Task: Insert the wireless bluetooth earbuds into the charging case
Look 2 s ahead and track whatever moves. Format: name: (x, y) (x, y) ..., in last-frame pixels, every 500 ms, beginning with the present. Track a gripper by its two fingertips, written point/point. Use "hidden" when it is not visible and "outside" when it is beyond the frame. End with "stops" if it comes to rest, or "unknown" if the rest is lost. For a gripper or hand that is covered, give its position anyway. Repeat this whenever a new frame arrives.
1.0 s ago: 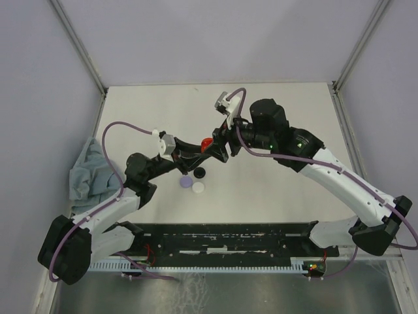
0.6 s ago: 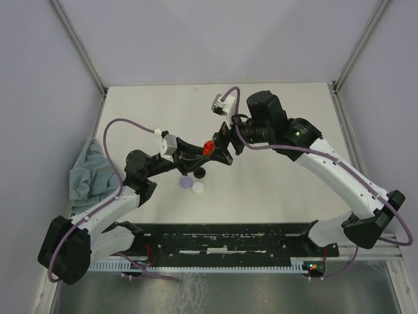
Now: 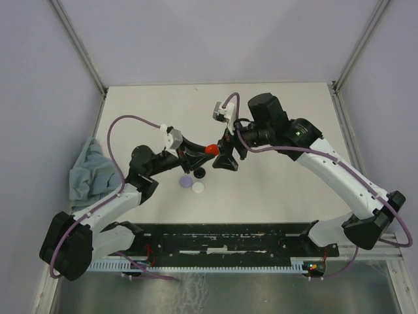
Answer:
round red charging case: (212, 150) (213, 153) (212, 177) stops
robot's left gripper: (212, 150)/(214, 154) (212, 156)/(215, 158) (211, 180)/(214, 180) (200, 179)/(213, 178) (154, 151)/(174, 144)
robot's right gripper: (213, 165)/(218, 145) (231, 160)/(247, 144) (248, 163)/(269, 153) (254, 160)/(276, 152) (282, 151)/(307, 150)

